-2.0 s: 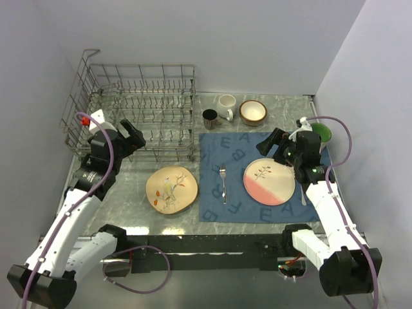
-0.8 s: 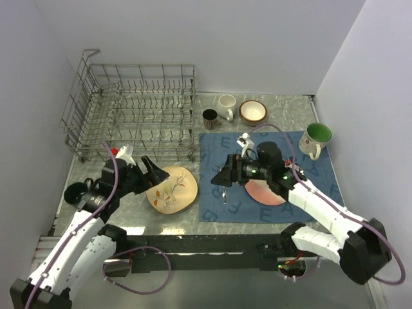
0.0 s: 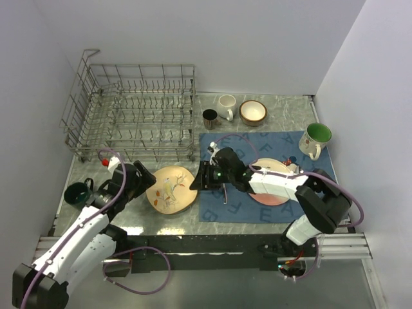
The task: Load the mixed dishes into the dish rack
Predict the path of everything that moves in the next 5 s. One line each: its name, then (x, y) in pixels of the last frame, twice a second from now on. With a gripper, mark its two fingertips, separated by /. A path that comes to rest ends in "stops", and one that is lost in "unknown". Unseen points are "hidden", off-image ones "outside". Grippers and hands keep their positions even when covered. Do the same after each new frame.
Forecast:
tan plate with bird pattern: (172, 189) (172, 189) (174, 189) (174, 189) (174, 189) (178, 187) (182, 187) (182, 187) (181, 188) (180, 186) (187, 187)
robot's left gripper: (138, 189)/(154, 177) (141, 191)/(154, 182) (144, 193)/(156, 184) (147, 192)/(156, 186) (151, 192)/(154, 191) (157, 190)/(157, 190) (159, 191)/(159, 191) (160, 191)/(160, 191) (159, 193)/(159, 193) (158, 196)/(158, 196) (154, 195)/(167, 184)
robot's right gripper: (190, 188)/(197, 188) (190, 185)/(196, 185) (194, 185)/(202, 185) (196, 189)/(203, 189) (195, 191)/(201, 191) (198, 190)/(209, 191) (197, 185)/(208, 187) (199, 189)/(210, 192) (200, 195)/(203, 196) (202, 190)/(202, 190) (210, 189)/(210, 189)

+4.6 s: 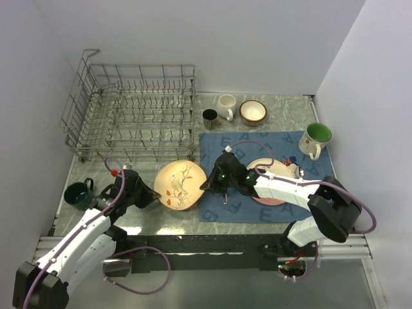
tan plate with bird pattern: (180, 185) (189, 187) (198, 189) (201, 161) (193, 119) (187, 95) (184, 81) (183, 78) (184, 76) (184, 82) (186, 86)
robot's left gripper: (159, 195)/(159, 195) (153, 190)/(167, 178) (150, 183)/(165, 173) (141, 176)/(158, 164) (129, 169)/(147, 155) (126, 167)/(144, 153) (120, 164)/(139, 150) (124, 165)/(143, 150) (121, 165)/(140, 150) stops
robot's right gripper: (202, 188)/(202, 188) (215, 189)/(215, 189) (220, 189)/(220, 189) (226, 159)/(226, 159) (215, 115)/(215, 115) (204, 94)/(204, 94) (195, 83)/(195, 83) (191, 82)/(191, 82) (190, 84)/(190, 84) (189, 91)/(189, 91) (192, 92)/(192, 92)

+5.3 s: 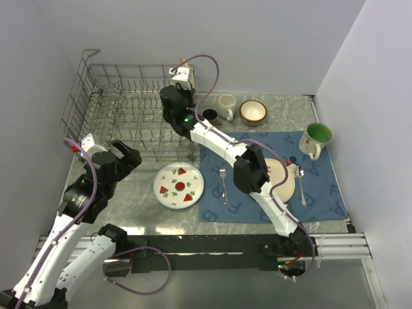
tan plate with bird pattern: (187, 83) (185, 88) (184, 83) (174, 92) (177, 91) (185, 87) (180, 92) (179, 95) (179, 97) (176, 100) (174, 103)
robot's right gripper: (193, 88)/(193, 88) (189, 93)/(189, 93) (188, 90)/(188, 90) (178, 101)/(178, 101) (179, 100)/(179, 100) (189, 96)/(189, 96) (184, 101)/(184, 101) (183, 103)/(183, 103) (181, 107)/(181, 107) (167, 107)/(180, 109) (165, 104)/(186, 108)

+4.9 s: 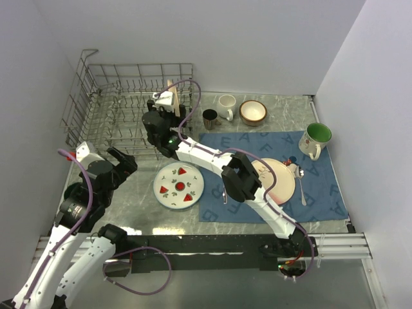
robot's left gripper: (114, 171)/(132, 157) (112, 166)/(131, 153) (127, 159)/(148, 152) (141, 166)/(160, 160) (145, 181)/(163, 173) (149, 184)/(166, 175) (156, 184)/(172, 176) (176, 194)/(195, 194) (185, 188)/(205, 192) (194, 190)/(206, 193) (196, 191)/(199, 192)
robot's right gripper: (165, 106)/(185, 109) (171, 86)/(195, 90) (210, 121)/(234, 122) (210, 175)/(226, 177) (202, 187)/(209, 188) (201, 189)/(205, 189) (203, 188)/(203, 188) (201, 178)/(201, 178) (202, 180)/(202, 180) stops

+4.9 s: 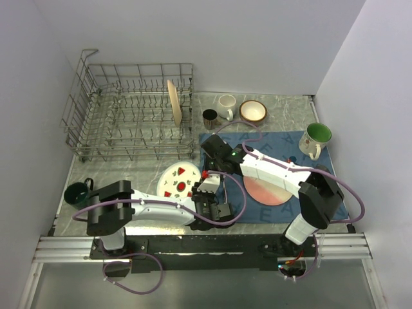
white plate with watermelon pattern: (180, 185) (178, 186) (180, 187) (176, 186) (168, 175) (156, 147) (156, 117) (157, 106) (157, 97) (157, 95) (157, 94)
robot's left gripper: (195, 191)/(199, 192) (195, 191)/(198, 192) (193, 188)/(195, 188) (185, 185)/(187, 185) (176, 169)/(179, 169) (162, 137)/(164, 137) (158, 103)/(160, 102) (151, 89)/(152, 89) (155, 81)/(157, 81) stops
robot's right gripper: (201, 182)/(201, 182) (200, 182)/(200, 182) (184, 177)/(198, 181) (179, 169)/(197, 176) (199, 159)/(216, 167) (206, 163)/(223, 171) (209, 164)/(226, 172) (209, 164)/(226, 172) (209, 161)/(226, 170) (211, 157)/(227, 167) (211, 158)/(227, 167)

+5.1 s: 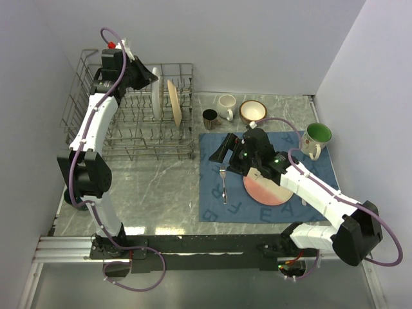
tan plate with bird pattern: (174, 103) (174, 103) (174, 103) (174, 103) (174, 103) (175, 102) (177, 106) (178, 112) (178, 116) stops
white plate with watermelon pattern: (157, 93) (160, 90) (160, 94) (161, 104) (162, 105) (163, 103) (166, 100) stops
robot's left gripper: (156, 78)/(157, 77) (156, 74)/(157, 73) (157, 78)/(158, 78) (160, 88)/(161, 87) (161, 91)/(162, 90) (162, 86)/(163, 85) (163, 87)/(168, 83) (165, 96)/(177, 88) (163, 91)/(175, 83) (173, 96)/(187, 94) (177, 112)/(192, 111)

